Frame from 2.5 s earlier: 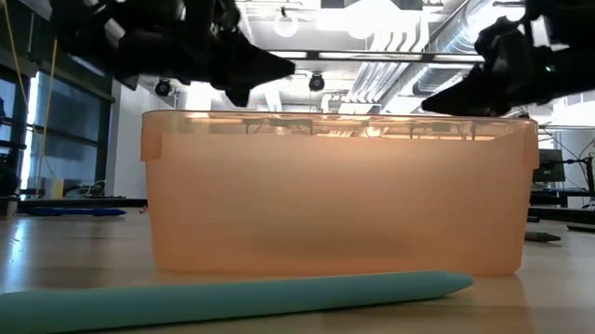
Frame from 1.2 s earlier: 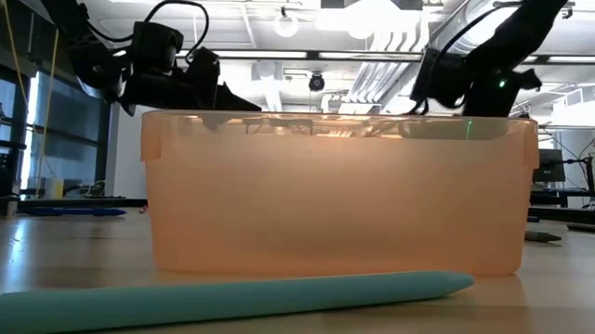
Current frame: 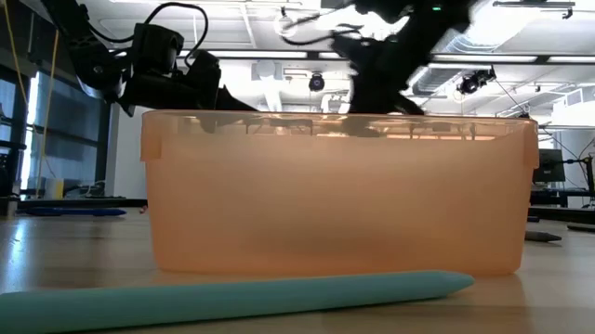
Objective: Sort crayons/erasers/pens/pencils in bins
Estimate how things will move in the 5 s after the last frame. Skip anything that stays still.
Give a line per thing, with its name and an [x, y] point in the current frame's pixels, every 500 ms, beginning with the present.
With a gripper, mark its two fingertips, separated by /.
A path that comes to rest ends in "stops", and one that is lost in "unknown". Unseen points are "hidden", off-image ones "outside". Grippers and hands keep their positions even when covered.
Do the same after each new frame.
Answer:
robot's left gripper: [257, 112]/[257, 112] [257, 113]/[257, 113] [257, 113]/[257, 113] [257, 113]/[257, 113] [259, 112]/[259, 112] [269, 125]/[269, 125] [237, 127]/[237, 127] [187, 152]/[187, 152] [207, 170]/[207, 170] [186, 183]/[197, 180] [175, 215]/[197, 212]
robot's right gripper: [341, 131]/[342, 132] [299, 183]/[300, 183] [294, 187]/[306, 191] [312, 111]/[316, 113] [319, 117]/[319, 117] [360, 99]/[360, 99] [367, 99]/[367, 99] [367, 103]/[367, 103] [369, 117]/[369, 117] [370, 119]/[370, 119] [371, 124]/[371, 124]

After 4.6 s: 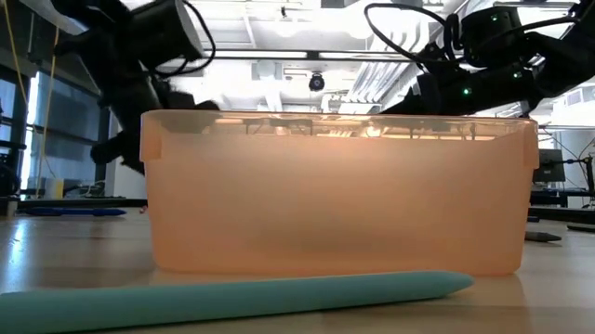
robot's left gripper: [182, 190]/[197, 187] [179, 216]/[201, 213] [193, 216]/[209, 215] [183, 217]/[186, 218] [189, 190]/[191, 190] [215, 169]/[217, 169] [242, 143]/[243, 143] [263, 115]/[264, 115] [269, 106]/[270, 106] [264, 111]/[266, 113] [250, 111]/[254, 109]
robot's right gripper: [371, 121]/[371, 121] [371, 124]/[371, 124] [371, 124]/[371, 124] [371, 124]/[371, 124] [371, 124]/[371, 124] [369, 116]/[369, 116] [336, 106]/[336, 107] [276, 99]/[283, 120] [267, 105]/[269, 111] [274, 116]/[274, 117] [306, 122]/[307, 123]

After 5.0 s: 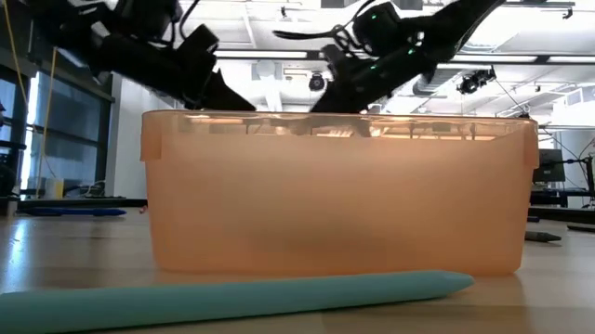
robot's left gripper: [250, 111]/[254, 109] [241, 110]/[244, 107] [241, 111]/[242, 109] [240, 114]/[242, 112] stops
robot's right gripper: [306, 122]/[307, 123] [376, 163]/[376, 163] [387, 187]/[389, 187] [402, 177]/[404, 176] [399, 188]/[399, 188] [394, 170]/[394, 170] [423, 174]/[423, 174] [466, 172]/[466, 172] [471, 172]/[471, 172] [459, 185]/[459, 185] [446, 180]/[446, 180]

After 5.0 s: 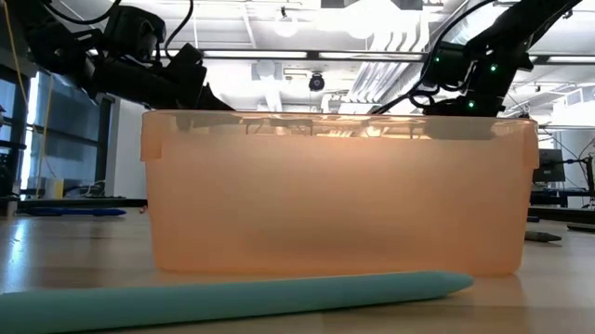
robot's left gripper: [239, 118]/[241, 116] [239, 118]/[241, 116] [239, 119]/[241, 118] [239, 120]/[240, 119] [238, 121]/[240, 120] [238, 121]/[240, 120] [238, 121]/[240, 120] [238, 121]/[240, 120] [237, 126]/[238, 125] [235, 133]/[236, 132] [235, 134]/[236, 133]
robot's right gripper: [446, 180]/[446, 180] [442, 167]/[442, 167] [494, 183]/[495, 183] [488, 196]/[501, 196] [499, 222]/[512, 222] [503, 223]/[504, 223] [465, 173]/[466, 173] [372, 99]/[373, 101] [338, 160]/[338, 161] [331, 137]/[335, 149] [404, 72]/[403, 73]

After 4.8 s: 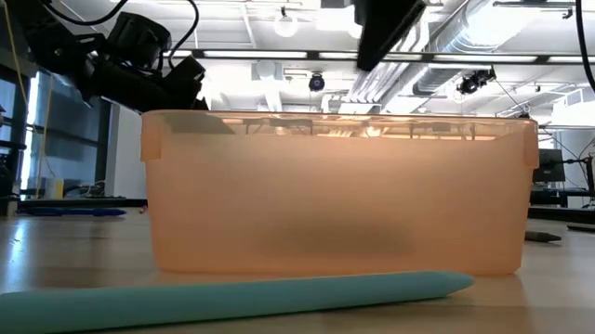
pink pen: [152, 209] [152, 209] [152, 209] [152, 209] [150, 209] [136, 208] [122, 207] [95, 207] stops
robot's left gripper: [234, 135]/[236, 134] [234, 136]/[235, 135] [198, 152]/[198, 152] [152, 182]/[167, 181] [133, 204]/[151, 205] [124, 209]/[131, 210] [102, 208]/[103, 208] [91, 181]/[91, 181] [129, 168]/[129, 168] [128, 166]/[130, 167] [149, 152]/[149, 152]
robot's right gripper: [374, 60]/[370, 71] [395, 86]/[395, 86] [368, 101]/[368, 101] [374, 100]/[374, 100] [379, 107]/[379, 107] [379, 107]/[379, 107] [379, 107]/[379, 107] [379, 107]/[379, 107] [378, 100]/[378, 100] stops

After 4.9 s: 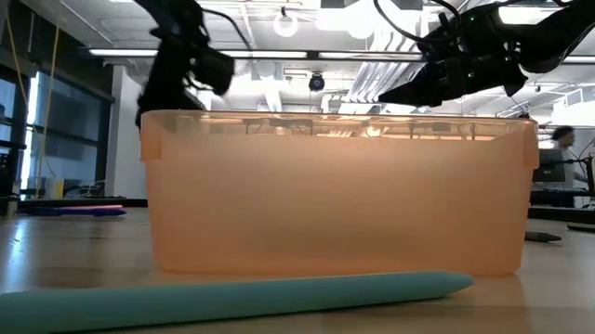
robot's left gripper: [142, 143]/[142, 143] [144, 165]/[144, 165] [138, 176]/[138, 176] [178, 163]/[178, 163] [140, 163]/[140, 163] [123, 172]/[123, 172] [126, 157]/[126, 157] [95, 173]/[95, 173] [67, 207]/[67, 207] [72, 195]/[72, 196] [72, 200]/[72, 201]

